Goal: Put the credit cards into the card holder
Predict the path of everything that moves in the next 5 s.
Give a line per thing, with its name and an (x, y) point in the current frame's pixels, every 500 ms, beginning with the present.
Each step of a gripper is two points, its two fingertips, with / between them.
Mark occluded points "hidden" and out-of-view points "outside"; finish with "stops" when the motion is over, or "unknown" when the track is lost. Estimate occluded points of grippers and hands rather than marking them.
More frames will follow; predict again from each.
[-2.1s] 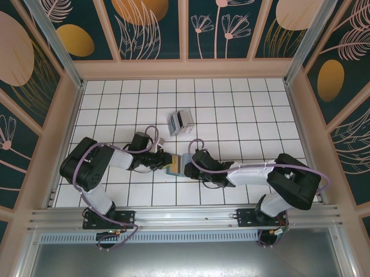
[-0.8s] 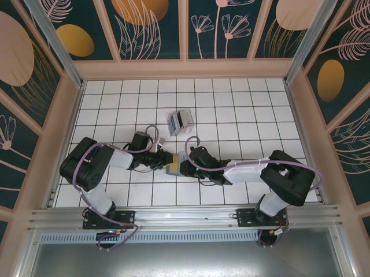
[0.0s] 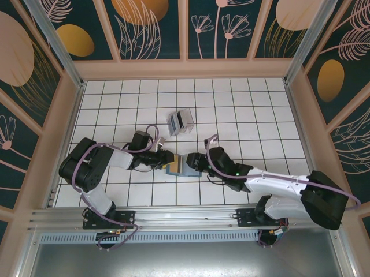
robot's right gripper: (188, 156)/(194, 157) (191, 168)/(199, 170) (188, 168)/(196, 169) (173, 166)/(180, 166) (177, 160)/(182, 160) (182, 153)/(189, 154) (185, 124)/(194, 125) (177, 117)/(187, 117) (175, 117)/(185, 118) (174, 118)/(182, 119) (174, 117)/(179, 118)

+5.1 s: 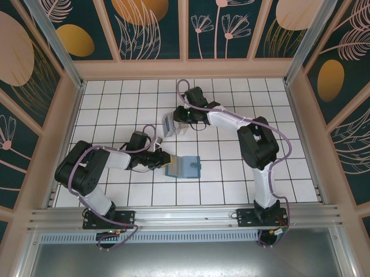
gold credit card with black stripe: (177, 119) (178, 118) (183, 140) (187, 162) (187, 168) (186, 168) (184, 167) (182, 166) (179, 165) (172, 166) (172, 166)
robot's right gripper: (175, 117)/(178, 118) (179, 118)/(180, 118) (191, 119)/(191, 119) (193, 159)/(193, 160) (192, 166)/(193, 166) (191, 165)/(191, 165) (191, 165)/(191, 165) (189, 166)/(189, 166) (186, 165)/(186, 165) (177, 166)/(179, 168) (175, 165)/(179, 166)

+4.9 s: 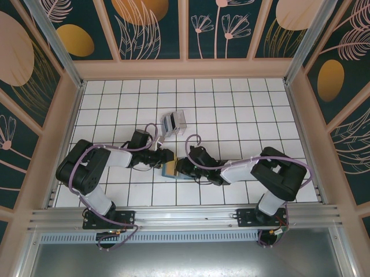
robot's left gripper: (172, 162)/(176, 159) (168, 161)/(173, 159) (166, 161)/(170, 159) (165, 161)/(168, 159) (165, 160)/(168, 158) (167, 159)/(168, 159) (167, 160)/(168, 159) (167, 160)/(168, 159) (167, 160)/(168, 159) (167, 160)/(168, 159) (166, 160)/(171, 156)
robot's right gripper: (177, 166)/(180, 167) (176, 163)/(182, 165) (169, 163)/(179, 165) (166, 166)/(179, 168) (161, 168)/(173, 167) (168, 167)/(180, 166) (179, 169)/(192, 171) (177, 172)/(189, 173) (177, 171)/(186, 172) (179, 170)/(185, 171) (169, 167)/(179, 166)

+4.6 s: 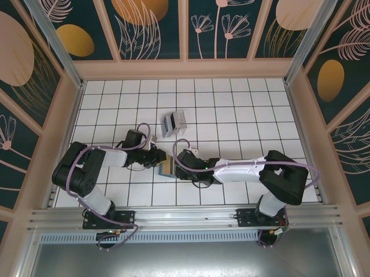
robot's left gripper: (167, 160)/(168, 159) (166, 160)/(171, 155) (166, 160)/(171, 154) (166, 160)/(170, 157) (164, 158)/(170, 151) (163, 158)/(170, 152) (163, 159)/(169, 153) (164, 159)/(169, 154) stops
robot's right gripper: (179, 170)/(185, 171) (167, 166)/(177, 165) (162, 170)/(171, 169) (170, 157)/(178, 157) (173, 158)/(182, 159) (184, 167)/(193, 169) (175, 165)/(184, 166) (159, 169)/(166, 168) (163, 169)/(170, 168) (166, 162)/(173, 162) (162, 168)/(169, 167)

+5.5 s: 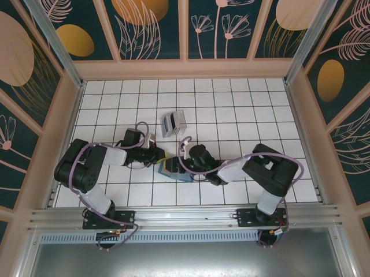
robot's right gripper: (165, 163)/(172, 162) (176, 147)/(184, 147) (171, 166)/(173, 166) (164, 164)/(165, 164) (166, 166)/(166, 166) (171, 153)/(175, 153) (173, 124)/(183, 125) (171, 118)/(183, 120) (166, 117)/(178, 119) (163, 117)/(175, 118) (162, 117)/(175, 118)

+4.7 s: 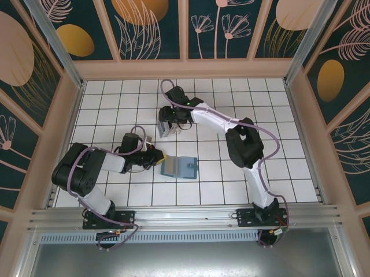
robot's right gripper: (163, 118)/(175, 119) (162, 114)/(174, 115) (163, 120)/(175, 120) (161, 122)/(172, 122) (162, 124)/(171, 124) (164, 127)/(173, 127) (165, 127)/(174, 127) (165, 125)/(175, 125) (165, 121)/(177, 119) stops

